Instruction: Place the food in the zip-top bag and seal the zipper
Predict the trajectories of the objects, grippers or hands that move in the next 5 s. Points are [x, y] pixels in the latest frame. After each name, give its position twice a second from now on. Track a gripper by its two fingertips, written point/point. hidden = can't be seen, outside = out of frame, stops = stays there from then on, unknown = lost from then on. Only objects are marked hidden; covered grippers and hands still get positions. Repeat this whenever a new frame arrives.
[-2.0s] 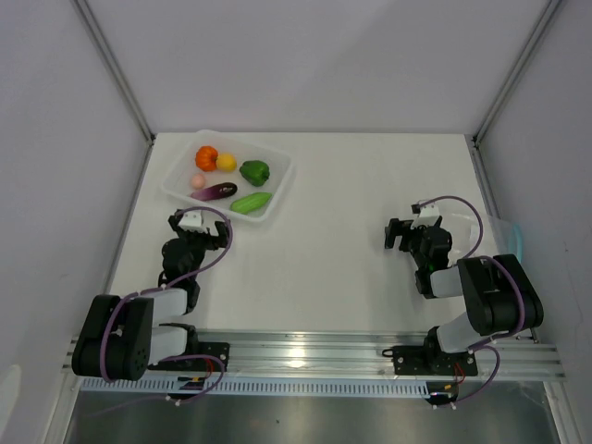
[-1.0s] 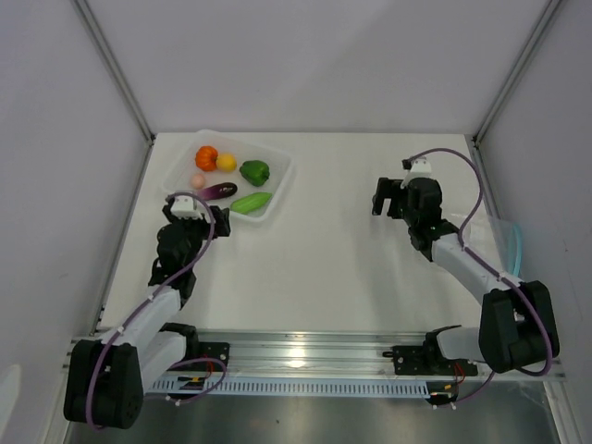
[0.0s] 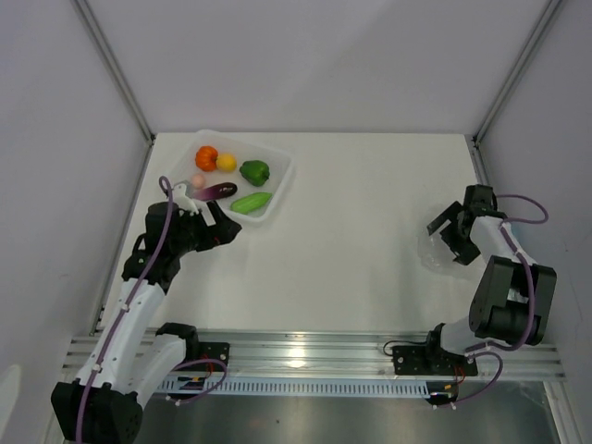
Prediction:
clear zip-top bag with blue zipper: [472, 245] [387, 248] [376, 245] [376, 244] [374, 243] [367, 237] [353, 228] [327, 215] [316, 215] stops
robot's left gripper: [213, 233]/[239, 226] [224, 230]/[248, 224] [232, 229]/[254, 224] [239, 221]/[259, 217] [244, 223]/[261, 218] [237, 231]/[254, 223] [260, 218]/[280, 228] [284, 205]/[307, 221] [305, 209]/[328, 227] [308, 211]/[330, 225] [325, 219]/[325, 219]
robot's right gripper: [431, 235]/[453, 257] [326, 229]/[349, 238] [367, 204]/[391, 220] [396, 257]/[420, 281] [389, 255]/[407, 277] [391, 256]/[397, 263] [385, 235]/[385, 235] [347, 212]/[347, 212] [338, 205]/[338, 205] [334, 207]/[334, 207] [333, 201]/[335, 203]

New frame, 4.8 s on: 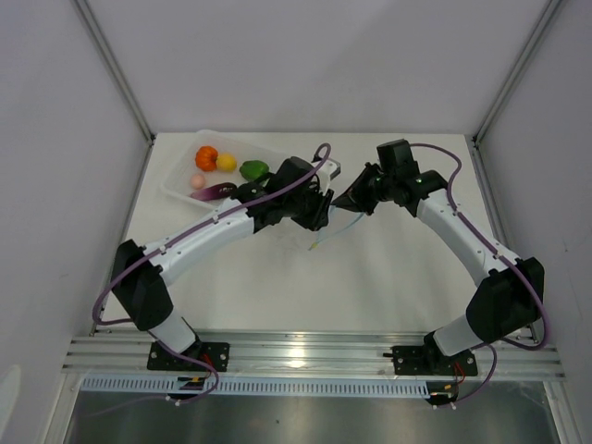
clear zip-top bag with blue zipper: [314, 220] [317, 210] [320, 209] [325, 212] [336, 215] [360, 213] [359, 211] [357, 208] [358, 215] [360, 219] [362, 218]
robot's left gripper: [320, 218]/[327, 222] [323, 212]/[323, 212] [328, 209]/[328, 209] [332, 213]/[332, 213] [335, 208]/[335, 208] [337, 206]/[344, 207] [316, 198]/[341, 202] [257, 178]/[286, 175] [238, 173]/[268, 169] [238, 174]/[265, 170] [242, 176]/[268, 172]
robot's right gripper: [333, 204]/[333, 204] [342, 198]/[350, 206] [361, 203]/[371, 212] [360, 210]/[368, 217] [370, 216]/[370, 216] [383, 197]/[383, 197] [390, 199]/[390, 199] [375, 192]/[375, 192] [370, 199]/[370, 199] stops

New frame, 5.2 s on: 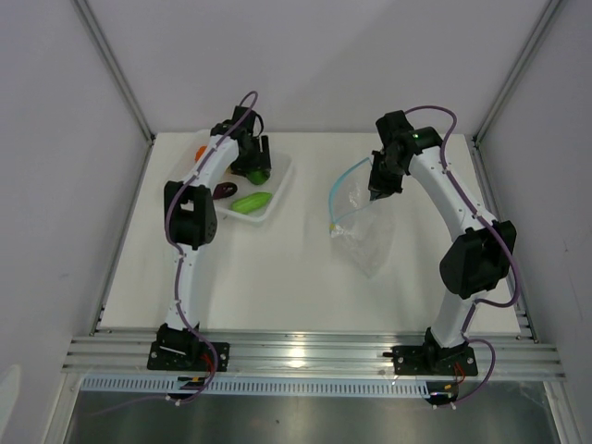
clear zip-top bag with blue zipper: [363, 217] [363, 217] [363, 218] [363, 222] [365, 226] [369, 226] [371, 227] [369, 230] [366, 231] [358, 232] [355, 236]
white plastic basket: [228, 176] [237, 166] [237, 166] [237, 166] [239, 168] [242, 176] [243, 182] stops
light green cucumber: [251, 202] [263, 187] [264, 188] [264, 188] [264, 194] [263, 202] [263, 198] [295, 199] [325, 215] [332, 213] [340, 224]
green bell pepper: [256, 172] [256, 158] [256, 158] [256, 158] [258, 162] [262, 171] [264, 176] [264, 178] hidden hidden hidden
purple eggplant: [215, 191] [226, 184] [226, 184] [226, 184] [227, 187] [229, 196] [230, 200] hidden hidden hidden hidden
orange tomato: [206, 158] [210, 152] hidden hidden [211, 154] [216, 160] hidden [220, 166] stops
yellow lemon: [226, 162] [229, 160] hidden hidden hidden hidden [239, 169] hidden [240, 168] stops
robot's left gripper: [246, 176]/[267, 172] [259, 173]/[259, 173] [244, 173]/[262, 170] [249, 184]/[271, 180] [254, 192]/[280, 189] [256, 207]/[274, 205] [261, 210]/[273, 207] [300, 185]/[312, 183] [339, 218]/[349, 217] [345, 212]/[357, 209] [335, 205]/[352, 201]
robot's right gripper: [372, 199]/[372, 199] [371, 198]/[371, 198] [370, 198]/[370, 198] [367, 202]/[367, 202] [367, 206]/[367, 206] [368, 206]/[368, 206] [370, 206]/[370, 206] [364, 213]/[364, 213] [358, 211]/[358, 211] [354, 209]/[354, 209] [351, 205]/[351, 205]

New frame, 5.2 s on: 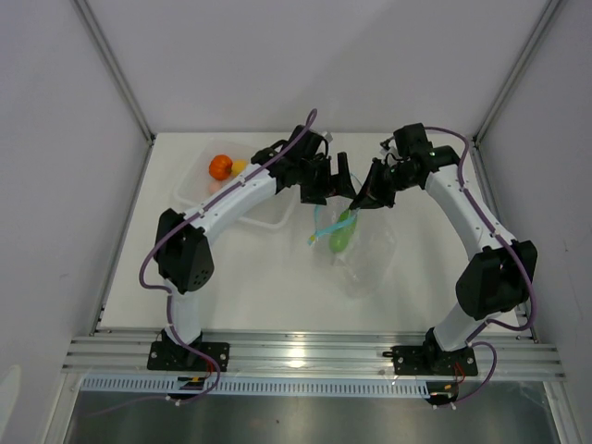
clear zip-top bag with blue zipper: [355, 238] [356, 235] [356, 236] [360, 238] [364, 239] [371, 242] [374, 242] [374, 241] [373, 238] [373, 236] [372, 231]
light green cucumber: [343, 230] [356, 256] [358, 256] [360, 258] [362, 259] [370, 263] [372, 263] [373, 262] [375, 260] [377, 258] [379, 254]
green bell pepper: hidden [264, 179] [264, 179] [264, 179] [264, 179] [264, 181] [264, 182] [284, 171] [325, 170] [348, 220] [344, 222]
robot's left gripper: [329, 203]/[356, 198] [308, 187]/[337, 184] [235, 175]/[263, 161] [246, 188]/[262, 164] [261, 191]/[269, 164] [264, 195]/[268, 169] [265, 192]/[269, 174] [271, 178]/[283, 159] [324, 189]/[336, 184] [332, 233]/[346, 231] [332, 230]/[348, 228]
robot's right gripper: [350, 207]/[350, 207] [354, 208]/[354, 208] [357, 209]/[357, 209] [359, 212]/[359, 212] [363, 212]/[363, 212] stops

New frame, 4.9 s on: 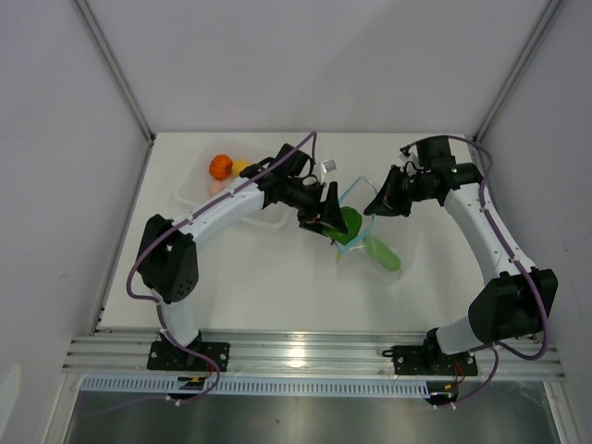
clear zip-top bag with blue zipper: [375, 231] [364, 232] [358, 230] [359, 231] [358, 233] [356, 233] [355, 233] [356, 232] [357, 231] [361, 230] [356, 229]
light green cucumber: [382, 253] [367, 257] [359, 256] [360, 256] [362, 258] [361, 259] [361, 259] [361, 258] stops
green bell pepper: [344, 225] [344, 215] [371, 236] [377, 242] stops
purple eggplant: hidden hidden [231, 201] [231, 201] [231, 201] [231, 203] [230, 204] [237, 203] [284, 179] [325, 201] [331, 225]
robot's left gripper: [331, 234]/[346, 232] [330, 223]/[352, 220] [299, 207]/[329, 208] [231, 196]/[257, 178] [230, 200]/[247, 178] [231, 215]/[241, 192] [235, 212]/[239, 200] [239, 214]/[242, 208] [286, 181]/[294, 175] [317, 218]/[325, 216] [321, 240]/[327, 237]

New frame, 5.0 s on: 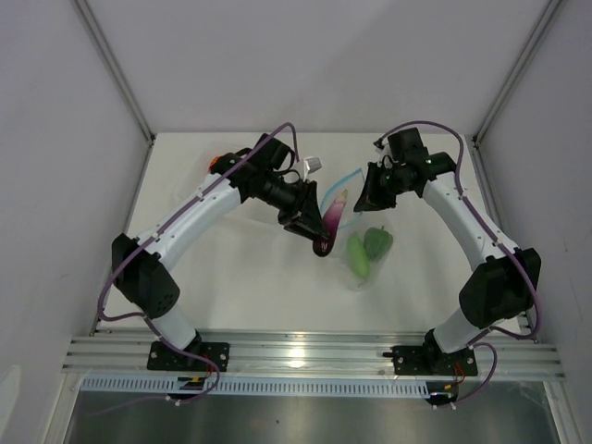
clear zip-top bag with blue zipper: [357, 229] [346, 225] [337, 231] [338, 228] stops
light green cucumber: [358, 255] [350, 249] [343, 252] stops
green bell pepper: [377, 242] [350, 226] [345, 230] stops
purple eggplant: [330, 224] [334, 235] [333, 244] [340, 249] stops
pale pink egg: hidden hidden hidden [216, 191] [216, 191] [215, 192] [212, 194] [209, 194] [206, 195] [204, 189] [232, 163]
robot's left gripper: [320, 239]/[327, 236] [324, 249]/[331, 245] [311, 229]/[335, 216] [255, 189]/[284, 176] [212, 182]/[234, 162] [208, 196]/[223, 175] [211, 212]/[221, 192] [209, 209]/[216, 191] [205, 207]/[210, 195] [204, 200]/[209, 189] [232, 167]/[240, 157]
robot's right gripper: [355, 209]/[355, 209] [347, 208]/[347, 208] [343, 209]/[343, 209] [350, 207]/[350, 207] [349, 212]/[349, 212] [348, 212]/[348, 212] [347, 212]/[347, 212] [348, 211]/[348, 211] [349, 210]/[349, 210] [351, 210]/[351, 210] [354, 207]/[354, 207]

